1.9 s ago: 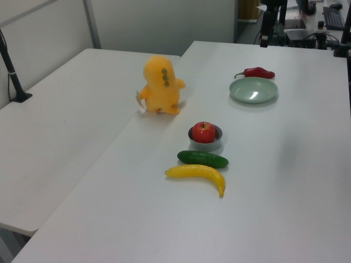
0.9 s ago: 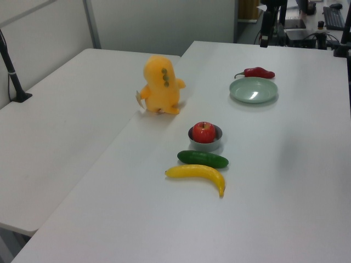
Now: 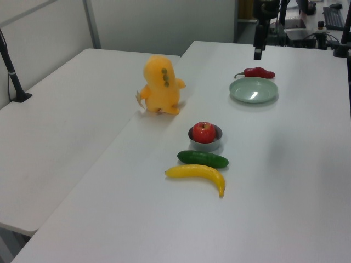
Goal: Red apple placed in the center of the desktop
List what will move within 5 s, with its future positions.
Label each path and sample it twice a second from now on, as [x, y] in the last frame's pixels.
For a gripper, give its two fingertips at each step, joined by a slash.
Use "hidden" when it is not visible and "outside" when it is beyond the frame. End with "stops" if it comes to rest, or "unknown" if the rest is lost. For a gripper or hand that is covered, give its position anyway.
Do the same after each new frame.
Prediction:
red apple: [204, 133] [204, 133] [204, 133] [204, 133] [204, 133] [204, 133] [204, 133] [203, 132] [205, 118] [219, 89] [249, 60]
gripper: [262, 51]/[258, 59] [231, 65]/[227, 75] [214, 94]/[211, 106] [207, 111]/[204, 124] [205, 120]/[203, 134] [205, 122]/[203, 137] [204, 125]/[203, 137] [203, 125]/[203, 137] [201, 114]/[201, 126] [218, 81]/[217, 91] [249, 50]/[247, 59]

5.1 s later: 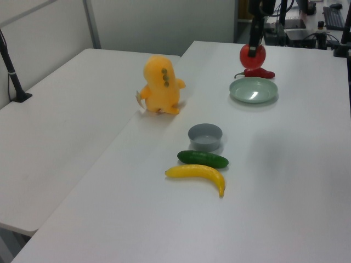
red apple: [253, 56] [277, 67] [279, 90] [274, 108] [271, 112] stops
gripper: [253, 47]/[251, 57] [276, 56]/[276, 64] [281, 82]/[281, 91] [275, 101]/[276, 111] [270, 104]/[270, 115] [274, 101]/[272, 113] [270, 74]/[263, 85] [271, 35]/[259, 41] [278, 28]/[267, 35] [270, 32]/[261, 40] [265, 33]/[260, 41]

